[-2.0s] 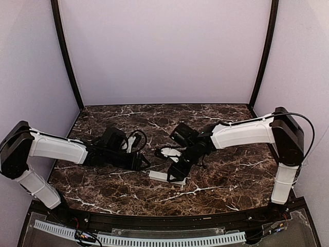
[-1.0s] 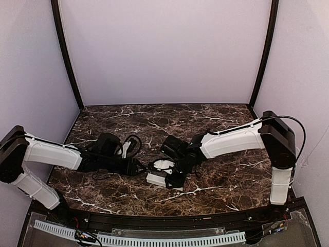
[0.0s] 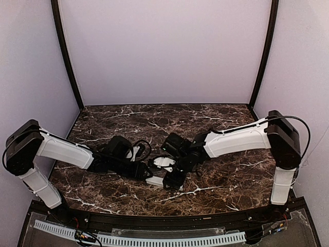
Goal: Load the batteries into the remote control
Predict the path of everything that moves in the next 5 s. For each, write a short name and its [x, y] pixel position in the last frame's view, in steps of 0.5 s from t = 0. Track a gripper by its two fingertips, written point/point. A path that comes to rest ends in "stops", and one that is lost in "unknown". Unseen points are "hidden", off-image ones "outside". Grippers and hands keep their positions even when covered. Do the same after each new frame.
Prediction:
left gripper: [153, 177]/[153, 174] [151, 175]/[152, 173] [151, 176]/[151, 174] [150, 176]/[151, 175] [150, 177]/[150, 175] [151, 176]/[152, 174] [154, 176]/[154, 174] [148, 179]/[149, 177] [140, 184]/[141, 181] [145, 186]/[147, 183] [147, 187]/[148, 184]
right gripper: [165, 189]/[171, 181] [167, 182]/[170, 178] [167, 180]/[169, 179] [167, 182]/[169, 180] [167, 183]/[169, 182] [166, 183]/[168, 182] [166, 184]/[168, 182] [167, 185]/[169, 183] [167, 184]/[169, 183] [170, 185]/[172, 183] [171, 186]/[173, 184]

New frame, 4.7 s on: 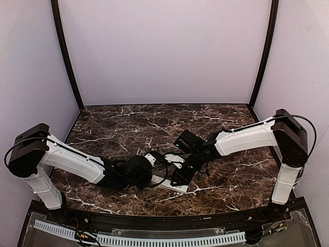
left gripper: [149, 186]/[150, 183] [146, 188]/[147, 185] [144, 189]/[146, 186] [149, 188]/[150, 185] [142, 186]/[144, 183] [139, 183]/[141, 180] [148, 178]/[148, 176] [151, 179]/[152, 177] [154, 178]/[155, 176] stops
right gripper: [171, 185]/[173, 183] [171, 186]/[174, 184] [172, 187]/[174, 185] [174, 189]/[177, 185] [179, 191]/[183, 185] [179, 192]/[183, 185] [177, 192]/[182, 185] [174, 192]/[179, 184] stops

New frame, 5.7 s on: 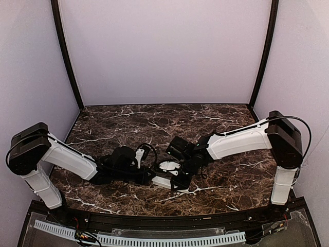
white remote control: [170, 185] [171, 185] [171, 185] [173, 185] [176, 185] [173, 184] [169, 183] [168, 183] [167, 182] [167, 182] [164, 181]
left gripper: [156, 176]/[156, 174] [155, 177]/[156, 175] [155, 178]/[155, 176] [157, 179]/[157, 176] [159, 179]/[160, 177] [153, 179]/[154, 177] [144, 178]/[144, 176] [141, 179]/[142, 177] [144, 179]/[144, 177] [145, 177]/[146, 174] [145, 173]/[145, 171]
right gripper: [172, 190]/[177, 184] [173, 191]/[177, 184] [173, 191]/[178, 184] [175, 191]/[180, 184] [178, 192]/[182, 185] [176, 191]/[180, 184] [171, 189]/[176, 182] [170, 190]/[174, 183] [177, 193]/[182, 185] [179, 191]/[184, 185] [176, 189]/[181, 183]

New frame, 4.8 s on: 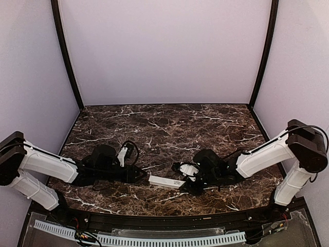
white remote control: [167, 182] [159, 179] [157, 178] [158, 178] [157, 178] [157, 178] [156, 178] [156, 178] [156, 178] [157, 177] [155, 179]
left gripper: [147, 175]/[147, 173] [141, 170]/[142, 168] [140, 169]/[140, 167] [139, 169]/[140, 167] [142, 171]/[142, 169] [142, 172]/[143, 170] [142, 173]/[142, 171] [141, 171]/[142, 169] [142, 169]/[142, 167] [144, 167]/[144, 165] [142, 171]/[143, 169]
right gripper: [179, 189]/[184, 184] [169, 187]/[174, 180] [169, 186]/[174, 179] [172, 186]/[177, 180] [172, 186]/[177, 180] [171, 186]/[176, 180] [170, 186]/[176, 180] [170, 186]/[175, 180] [169, 186]/[175, 179] [170, 186]/[175, 179] [168, 188]/[173, 181]

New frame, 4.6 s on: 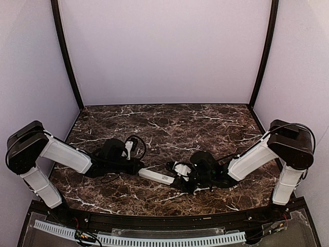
left gripper: [144, 167]/[144, 165] [142, 171]/[143, 169] [141, 175]/[141, 173] [141, 178]/[142, 175] [142, 178]/[143, 175] [143, 179]/[144, 175] [143, 179]/[144, 175] [143, 179]/[143, 176] [140, 175]/[140, 173] [138, 176]/[139, 174] [137, 176]/[138, 174]
right gripper: [170, 186]/[175, 179] [168, 189]/[173, 181] [168, 191]/[172, 183] [170, 192]/[174, 184] [171, 188]/[174, 182] [171, 185]/[174, 180] [171, 184]/[174, 180] [171, 185]/[174, 180] [169, 185]/[172, 180] [161, 181]/[164, 178] [157, 180]/[160, 178]

